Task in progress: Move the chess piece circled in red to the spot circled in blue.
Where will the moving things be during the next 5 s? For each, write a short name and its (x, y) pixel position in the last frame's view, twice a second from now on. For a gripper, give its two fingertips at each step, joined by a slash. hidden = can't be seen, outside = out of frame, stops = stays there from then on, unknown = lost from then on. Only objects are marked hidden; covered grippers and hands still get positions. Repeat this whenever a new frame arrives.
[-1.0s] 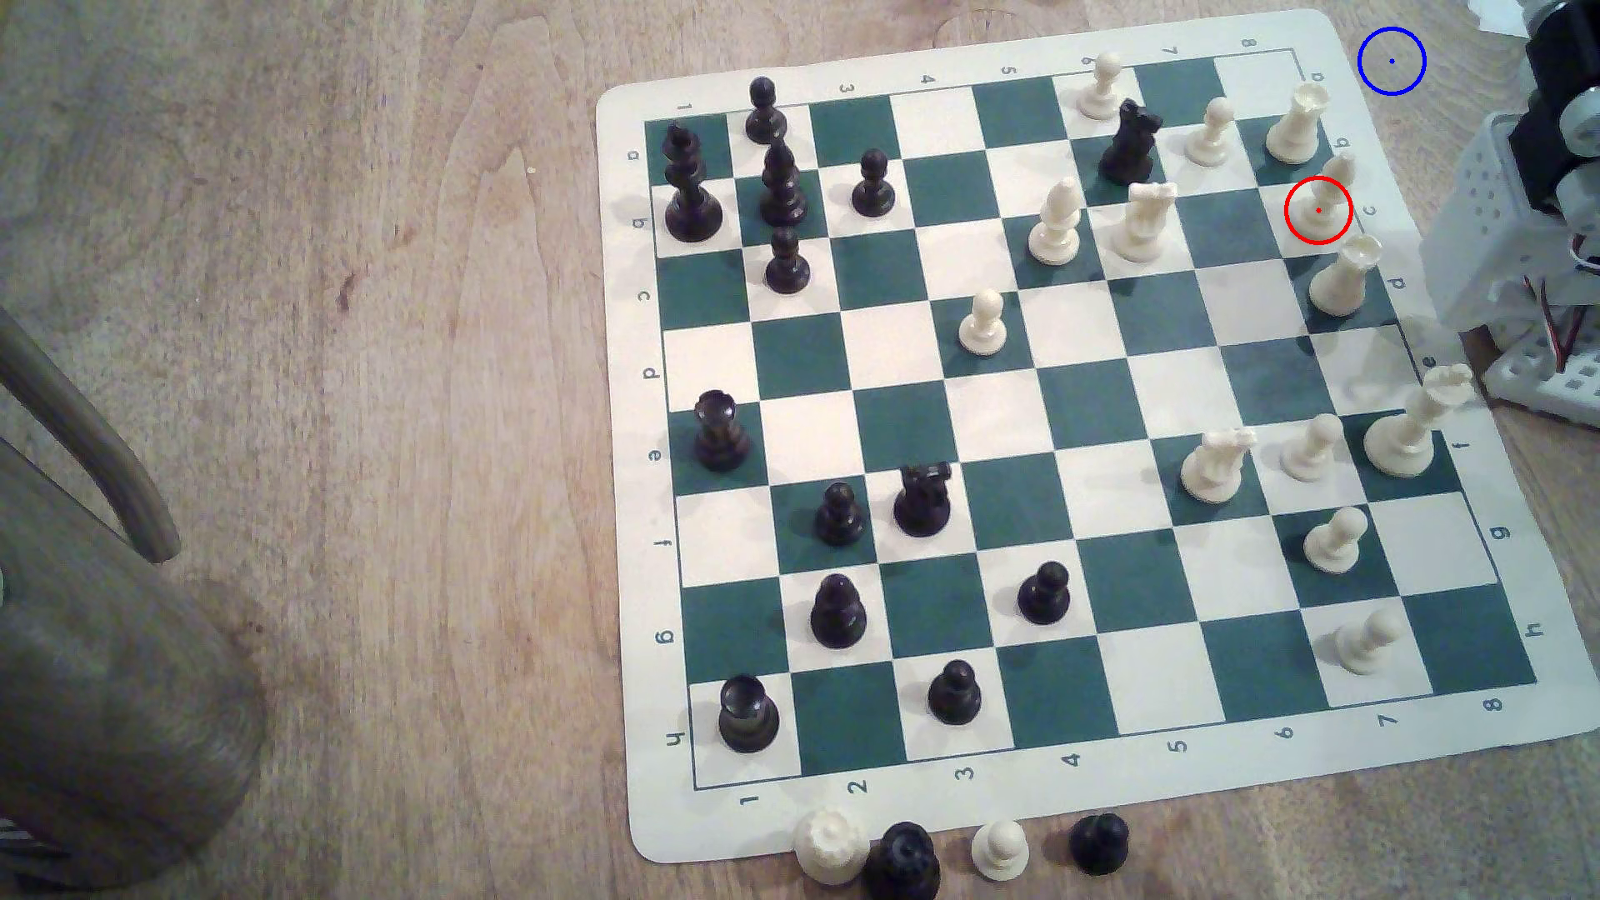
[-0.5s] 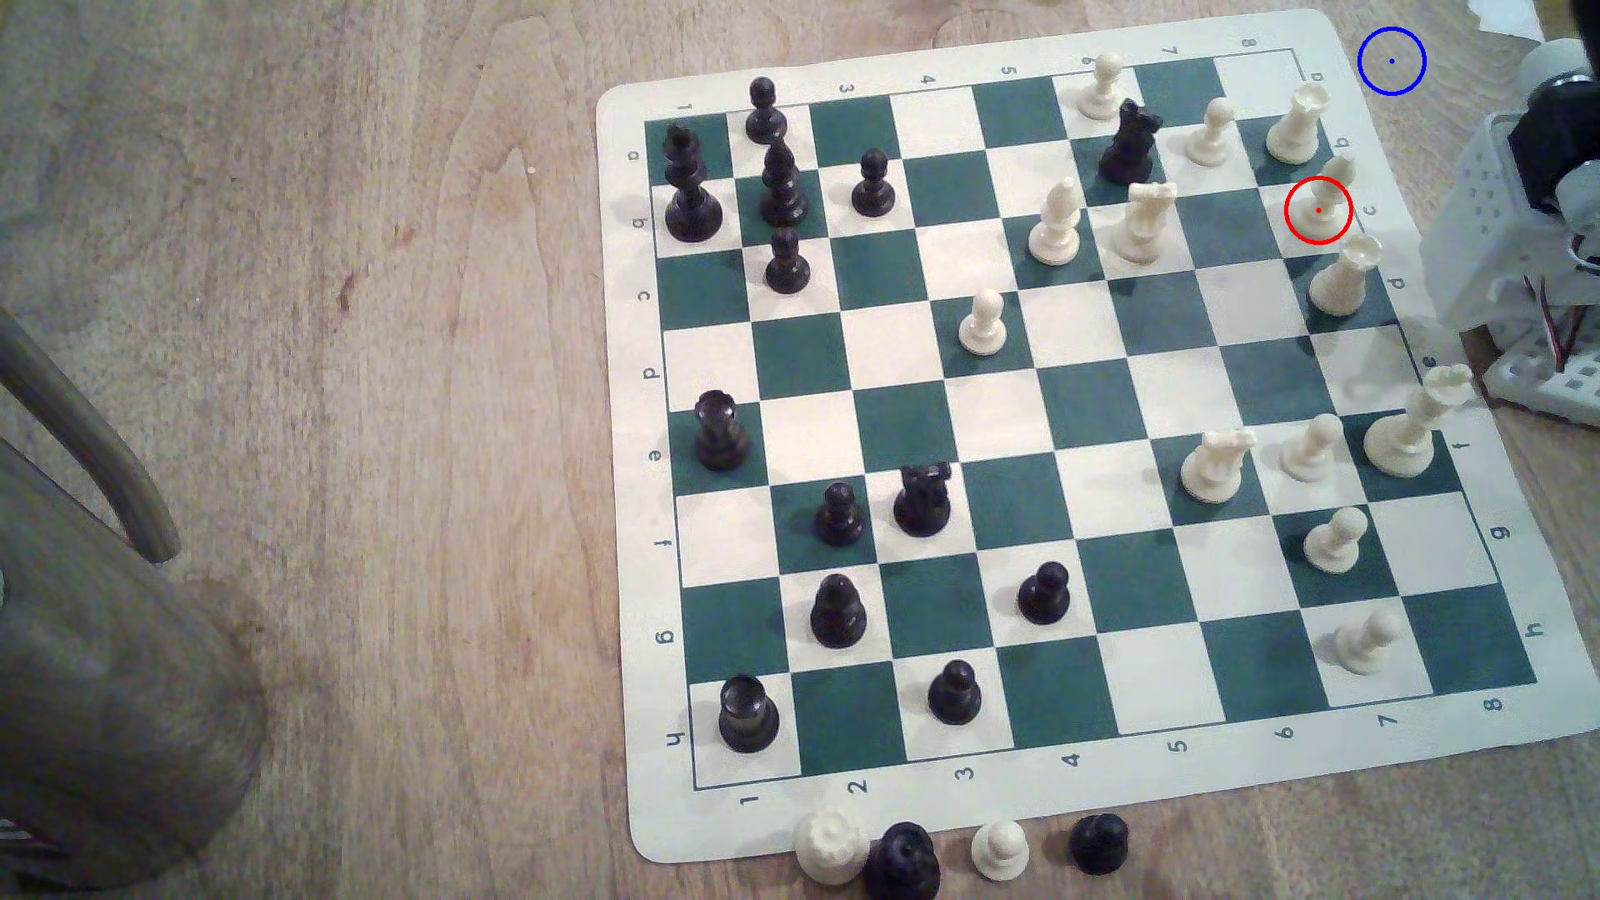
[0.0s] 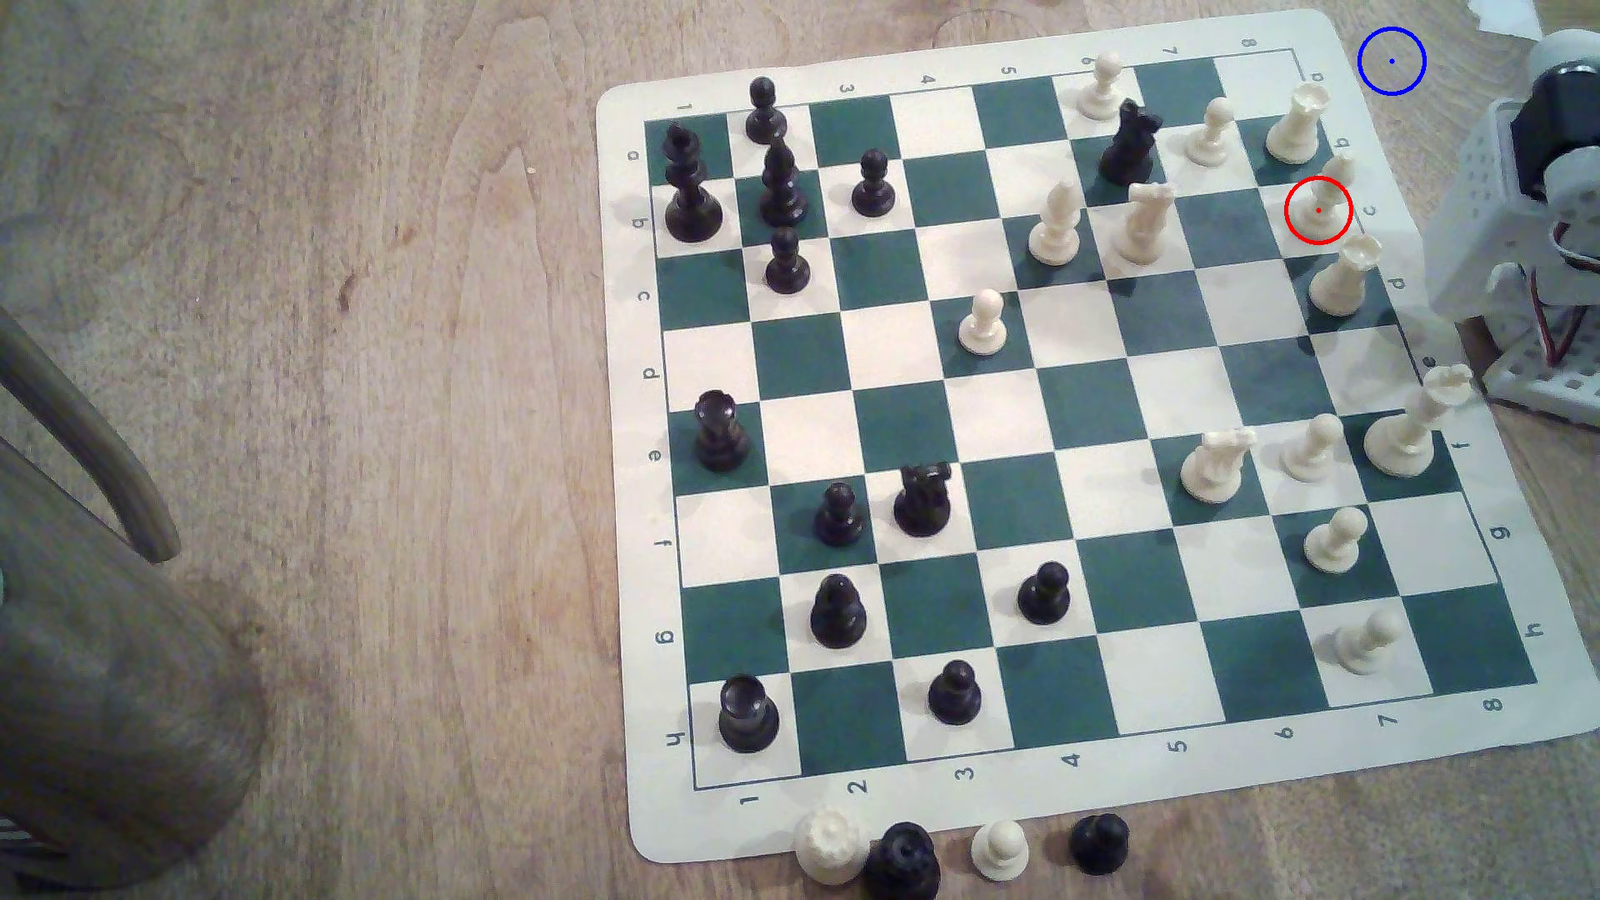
white chess bishop: (1323, 202) (1323, 202) (1323, 202) (1323, 202) (1323, 202) (1323, 202) (1323, 202) (1323, 202) (1323, 203) (1321, 182) (1318, 72)
gripper: outside outside outside outside/(1292, 2) (1349, 65)/(1312, 105) (1366, 153)/(1336, 188) (1345, 172)/(1319, 202) (1333, 190)/(1310, 218) (1331, 192)/(1319, 207) (1338, 188)/(1328, 201) (1335, 54)/(1323, 66)

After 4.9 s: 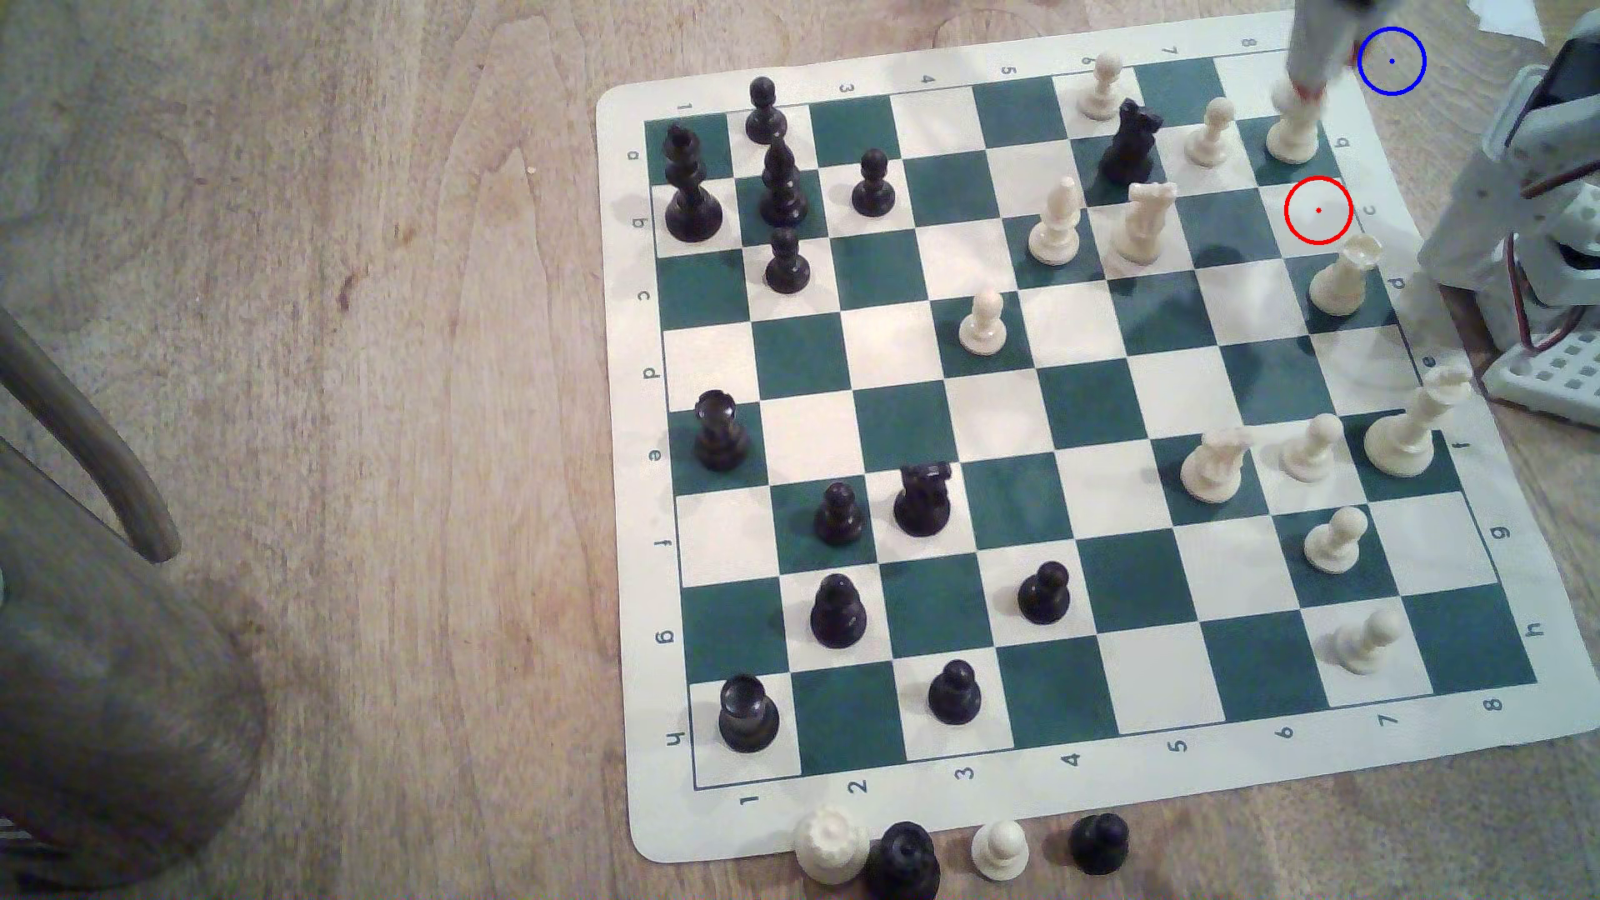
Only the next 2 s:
white chess bishop: (1305, 87) (1372, 10) (1378, 20) (1384, 29) (1388, 35)
gripper: (1327, 82)/(1315, 95) (1384, 12)/(1369, 22) (1400, 15)/(1384, 22) (1399, 28)/(1383, 34) (1400, 29)/(1384, 35)

